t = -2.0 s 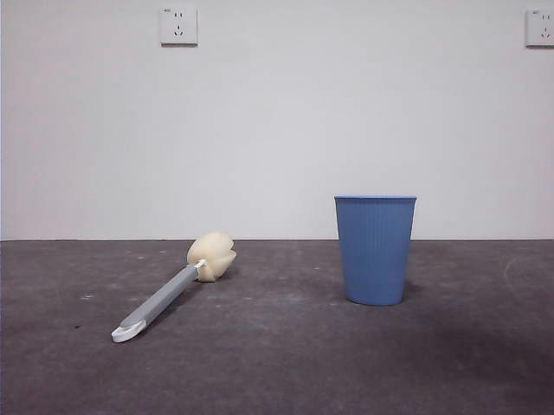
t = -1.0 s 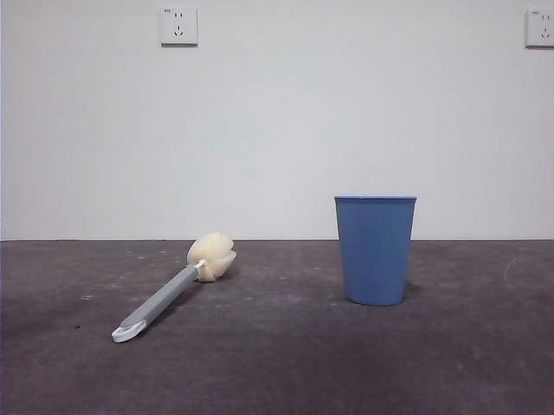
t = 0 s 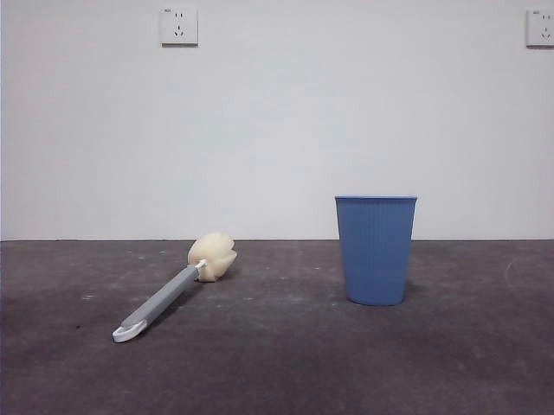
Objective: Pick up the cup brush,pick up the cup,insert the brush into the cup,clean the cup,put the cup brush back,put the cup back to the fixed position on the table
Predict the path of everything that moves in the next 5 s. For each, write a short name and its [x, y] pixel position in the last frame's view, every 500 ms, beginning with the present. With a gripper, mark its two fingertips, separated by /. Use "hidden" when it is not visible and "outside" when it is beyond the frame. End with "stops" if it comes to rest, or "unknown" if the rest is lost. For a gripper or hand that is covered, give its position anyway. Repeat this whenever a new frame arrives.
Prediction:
cup brush with gray handle and cream sponge head: [180, 283] [180, 283] [180, 283] [189, 283] [187, 148] [169, 87] [165, 84] [163, 88] [164, 88] [163, 93] [144, 136]
blue ribbed plastic cup: [375, 248] [375, 248] [375, 248] [375, 248] [375, 248] [375, 248] [375, 248] [375, 248] [375, 248] [379, 240] [402, 207]
left gripper: outside [92, 209]/[171, 189] [116, 309]/[185, 309] [137, 305]/[167, 306] [128, 162]/[149, 165] [104, 97]/[123, 100] [97, 93]/[116, 97] [94, 96]/[113, 101] [94, 96]/[113, 101] [87, 100]/[106, 105] [27, 135]/[38, 142]
right gripper: outside outside outside outside [518, 41]/[552, 69] [396, 173]/[475, 201] [351, 251]/[432, 265] [336, 268]/[407, 278] [325, 262]/[389, 271] [338, 258]/[386, 265] [377, 249]/[406, 239]

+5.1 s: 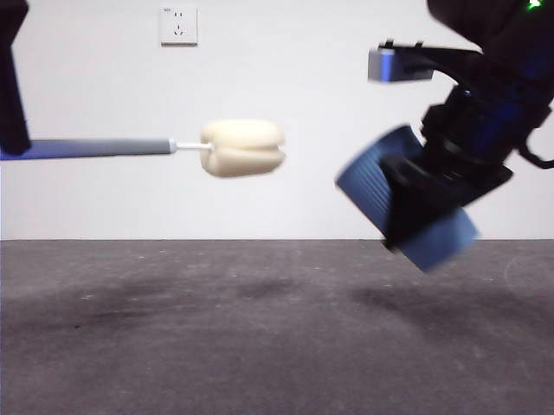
cup brush with gray handle and cream sponge head: [138, 148] [169, 229] [203, 244] [207, 256] [200, 253] [242, 252] [176, 245] [149, 198] [159, 213] [185, 262] [198, 278]
blue ribbed plastic cup: [409, 198] [456, 244] [415, 251] [401, 256] [400, 253] [388, 248] [398, 244] [422, 153] [426, 65] [423, 37] [399, 62]
left gripper: [10, 145]/[19, 153] [20, 210]/[6, 220] [63, 226]/[43, 238] [61, 246]/[54, 258] [49, 242]/[44, 254] [106, 244]/[93, 257] [37, 241]/[24, 255] [56, 197]/[57, 206] [103, 220]/[119, 225] [141, 277]/[162, 281] [151, 265]/[186, 262]
right gripper: [389, 246]/[412, 232] [484, 310]/[481, 279] [452, 320]/[448, 286] [440, 326]/[435, 290] [438, 322]/[433, 286] [425, 319]/[421, 283] [430, 312]/[428, 278] [423, 214]/[445, 189] [395, 109]/[454, 92] [379, 69]/[455, 57] [356, 95]/[429, 89]

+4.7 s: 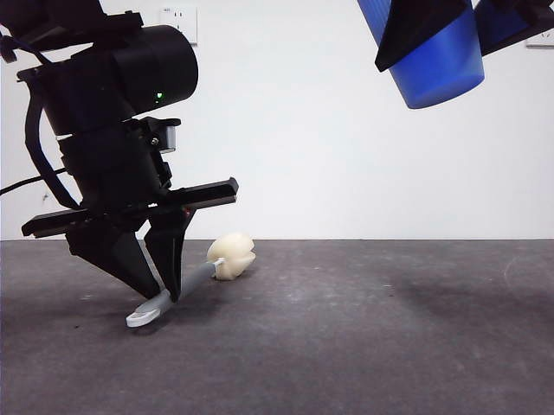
blue ribbed plastic cup: [423, 37] [383, 78] [356, 147] [352, 227] [351, 235] [351, 239] [354, 246] stops
left gripper: [154, 296]/[175, 299] [149, 246]/[193, 238] [120, 153]/[178, 132] [73, 56]/[129, 22] [65, 61]/[121, 28] [62, 64]/[117, 32] [58, 69]/[113, 37] [60, 66]/[96, 44] [75, 53]/[82, 48] outside outside
right gripper: [379, 68]/[455, 57] [342, 112]/[413, 108] [319, 178]/[383, 181] [319, 252]/[378, 254] [319, 263]/[379, 262] [317, 282]/[384, 279] [364, 253]/[440, 263] [467, 156]/[517, 179] outside outside outside

